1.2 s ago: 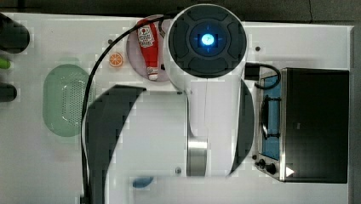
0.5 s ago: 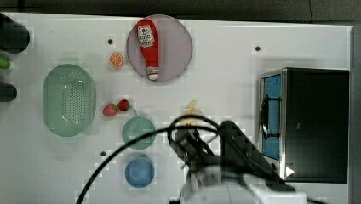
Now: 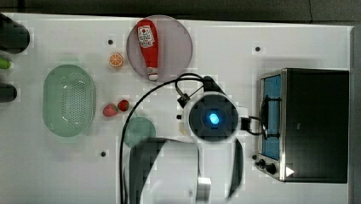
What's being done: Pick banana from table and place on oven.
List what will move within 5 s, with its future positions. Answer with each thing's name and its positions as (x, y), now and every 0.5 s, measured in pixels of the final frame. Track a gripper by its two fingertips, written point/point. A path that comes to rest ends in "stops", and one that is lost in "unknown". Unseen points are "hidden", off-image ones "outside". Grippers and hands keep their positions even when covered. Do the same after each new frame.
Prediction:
peeled toy banana: (191, 118) (191, 118) (191, 118) (190, 118) (190, 118) (194, 116) (206, 109) (243, 110) (293, 121) (324, 139) (307, 142)
gripper: (209, 132)/(189, 107) (204, 135)/(189, 115) (205, 120)/(189, 101) (196, 135)/(186, 122) (192, 122)/(186, 115) (196, 125)/(189, 117) (209, 127)/(199, 115) (237, 116)/(226, 102) (313, 128)/(303, 117) (349, 154)/(334, 140) (348, 143)/(322, 123)

